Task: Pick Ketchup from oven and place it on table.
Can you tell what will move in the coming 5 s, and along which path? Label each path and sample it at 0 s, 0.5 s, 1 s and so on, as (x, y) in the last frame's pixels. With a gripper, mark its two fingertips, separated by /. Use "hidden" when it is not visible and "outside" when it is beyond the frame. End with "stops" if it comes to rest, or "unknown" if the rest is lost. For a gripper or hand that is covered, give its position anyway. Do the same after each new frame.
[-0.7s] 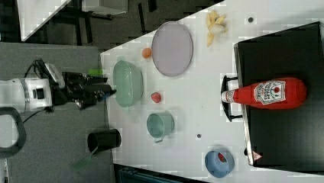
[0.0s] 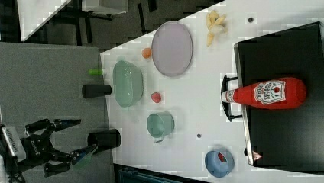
red plush ketchup bottle: (268, 94) (268, 94) (268, 94) (268, 94) (268, 94) (266, 93) (251, 91) (195, 87) (139, 83) (124, 88) (132, 96)
black robot gripper: (80, 121)/(97, 146) (146, 112)/(157, 142) (211, 102)/(218, 138) (253, 91)/(257, 129) (266, 78)/(271, 113) (265, 79)/(268, 110) (250, 78)/(254, 106) (192, 73)/(204, 101) (134, 69)/(153, 96) (120, 76)/(138, 98) (130, 88)/(142, 102)

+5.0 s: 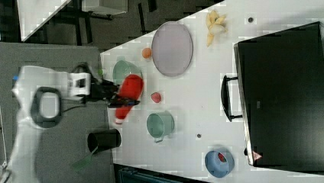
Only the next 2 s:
red plush ketchup bottle: (129, 96) (164, 99) (199, 102) (209, 106) (210, 109)
black robot gripper: (128, 88)/(140, 102) (156, 91)/(166, 106) (184, 93)/(193, 110) (163, 86)/(174, 104) (138, 79)/(150, 97)

